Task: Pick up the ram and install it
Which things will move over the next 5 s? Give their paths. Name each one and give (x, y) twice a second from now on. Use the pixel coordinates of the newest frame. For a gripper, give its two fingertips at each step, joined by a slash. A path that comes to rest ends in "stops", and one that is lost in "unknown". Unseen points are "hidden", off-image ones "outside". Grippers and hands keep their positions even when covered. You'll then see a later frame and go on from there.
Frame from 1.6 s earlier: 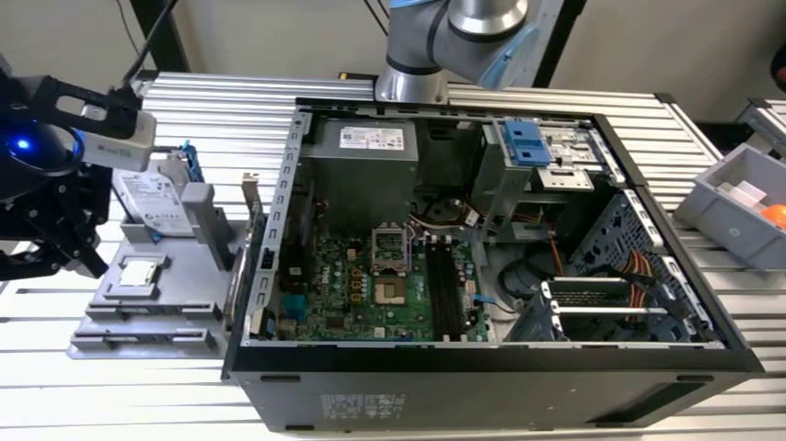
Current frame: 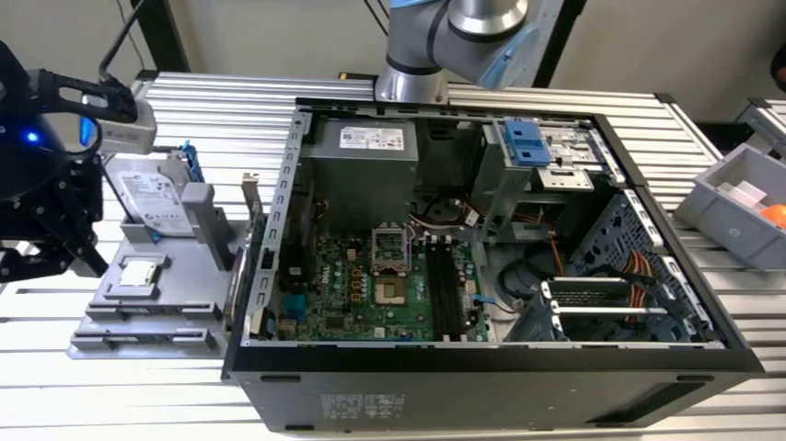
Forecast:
gripper: (93, 273)/(93, 273) (93, 273)/(93, 273) (93, 273)/(93, 273) (93, 273)/(93, 273) (93, 273)/(93, 273) (93, 273)/(93, 273) (101, 227)/(66, 309) stops

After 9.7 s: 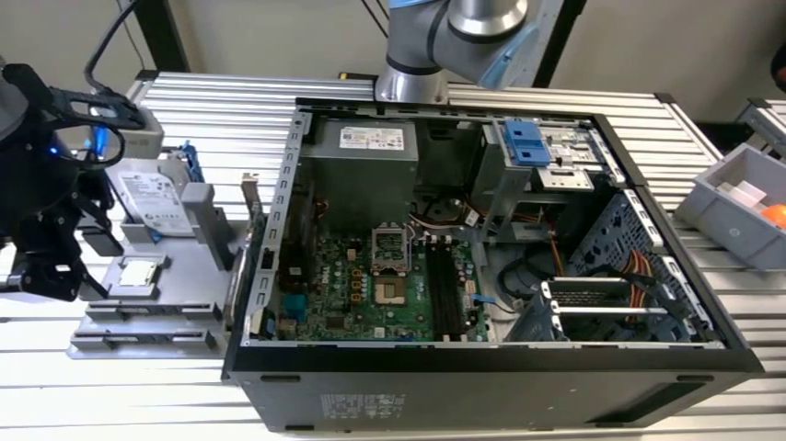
gripper: (112, 233)/(81, 314) (113, 235)/(83, 315) (115, 236)/(84, 317) (116, 238)/(86, 318) (117, 240)/(88, 320) (118, 242)/(89, 321) stops

